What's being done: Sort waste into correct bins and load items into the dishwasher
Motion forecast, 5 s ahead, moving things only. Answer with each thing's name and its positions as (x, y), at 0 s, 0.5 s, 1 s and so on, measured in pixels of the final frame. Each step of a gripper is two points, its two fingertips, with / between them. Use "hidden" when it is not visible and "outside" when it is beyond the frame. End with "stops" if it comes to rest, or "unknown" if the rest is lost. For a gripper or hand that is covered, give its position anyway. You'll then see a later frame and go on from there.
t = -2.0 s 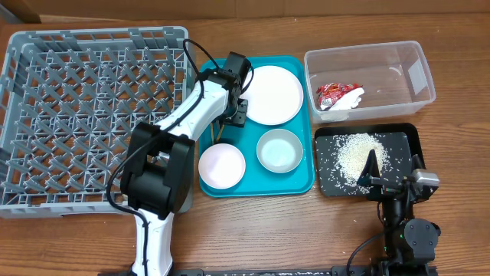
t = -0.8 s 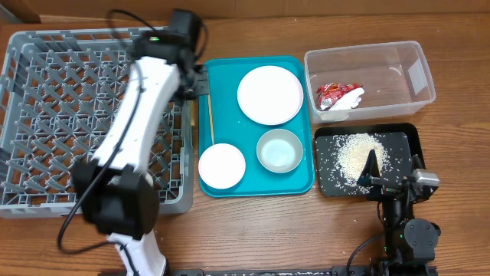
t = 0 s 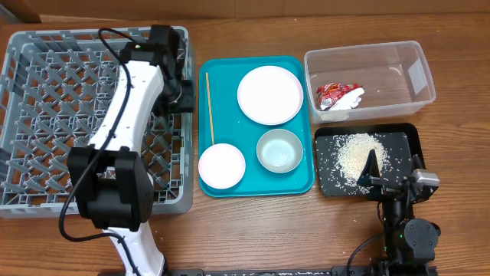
wooden chopstick: (210, 110) (210, 110) (207, 105) (193, 107) (175, 113) hidden (177, 125) (177, 125) (177, 125) hidden (177, 125)
small pink bowl: (222, 166) (222, 166) (223, 168) (223, 169) (223, 169) (223, 169) (223, 169) (227, 169) (225, 163) (193, 134) (146, 112)
robot's left gripper: (175, 111)/(194, 109) (206, 110)/(223, 109) (216, 120)/(216, 120) (174, 92)/(174, 92) (171, 114)/(188, 114) (208, 132)/(223, 132) (204, 166)/(218, 166) (198, 177)/(209, 176) (208, 172)/(208, 172) (153, 128)/(153, 128) (110, 106)/(110, 106)

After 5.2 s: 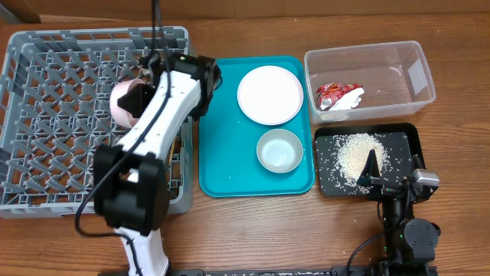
small pink bowl: (128, 103) (141, 101) (158, 109) (168, 110) (168, 110) (168, 110) (169, 111) (169, 111) (169, 111) (169, 111) hidden
pale grey bowl: (279, 150) (279, 150) (279, 150) (279, 150) (277, 149) (253, 142) (177, 119) (102, 97) (111, 101) (118, 100) (145, 110)
robot's left gripper: (119, 104)/(119, 104) (133, 106)/(136, 106) (143, 108)/(164, 113) (232, 113)/(257, 113) (255, 153)/(265, 154) (221, 125)/(221, 125) (120, 98)/(120, 98) (90, 103)/(91, 103) (102, 106)/(102, 106) (105, 111)/(116, 112) (141, 89)/(165, 89)

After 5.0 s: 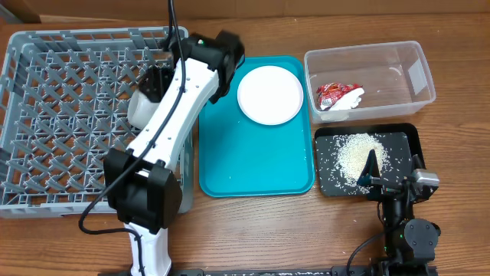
pale pink plate: (270, 95) (270, 95) (268, 99) (256, 115) hidden (87, 106) (93, 103) (103, 117) (96, 114) (96, 114) hidden
robot's left gripper: (141, 89)/(165, 89) (235, 87)/(254, 85) (242, 115)/(244, 115) (206, 102)/(206, 102) (126, 104)/(126, 104) (69, 112)/(69, 112) (78, 105)/(78, 105) (84, 100)/(115, 100) (138, 106)/(191, 91) (145, 121)/(200, 113) (124, 85)/(186, 99)

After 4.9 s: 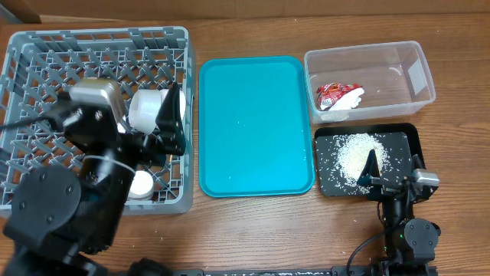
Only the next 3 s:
robot's left gripper: (112, 79)/(177, 88) (151, 132)/(200, 149) (159, 152)/(202, 166) (165, 160)/(205, 172) stops

